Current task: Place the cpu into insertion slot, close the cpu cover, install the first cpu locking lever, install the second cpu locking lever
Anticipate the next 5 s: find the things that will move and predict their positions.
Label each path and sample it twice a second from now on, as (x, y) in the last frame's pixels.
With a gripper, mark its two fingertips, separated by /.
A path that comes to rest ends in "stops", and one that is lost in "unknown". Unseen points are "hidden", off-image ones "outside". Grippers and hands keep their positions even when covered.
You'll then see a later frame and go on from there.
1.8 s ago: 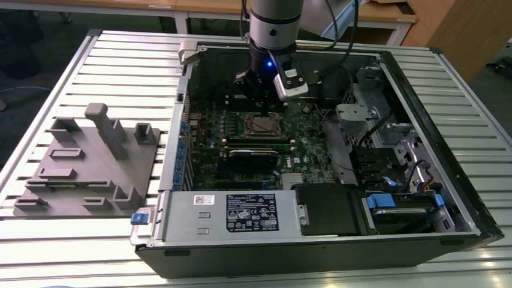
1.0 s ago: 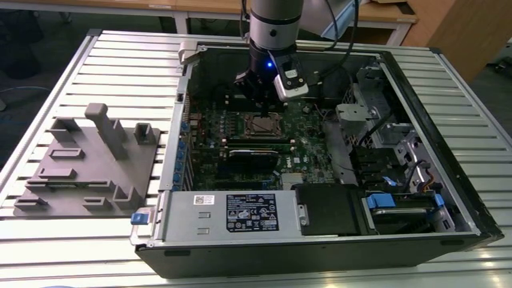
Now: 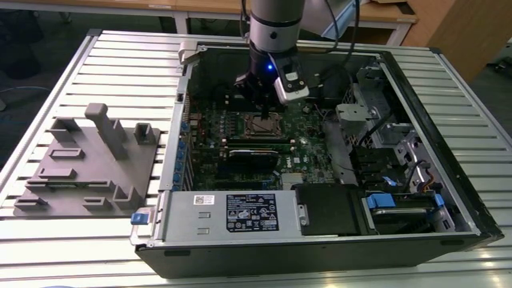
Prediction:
gripper: (265, 118)/(264, 118) (265, 120)/(265, 120) (265, 122)/(265, 122) (265, 122)/(265, 122) (265, 122)/(265, 122) (265, 123)/(265, 123) (264, 123)/(263, 123) (262, 124)/(262, 124) (260, 125)/(260, 125) (258, 126)/(257, 126) (256, 128)/(255, 128)

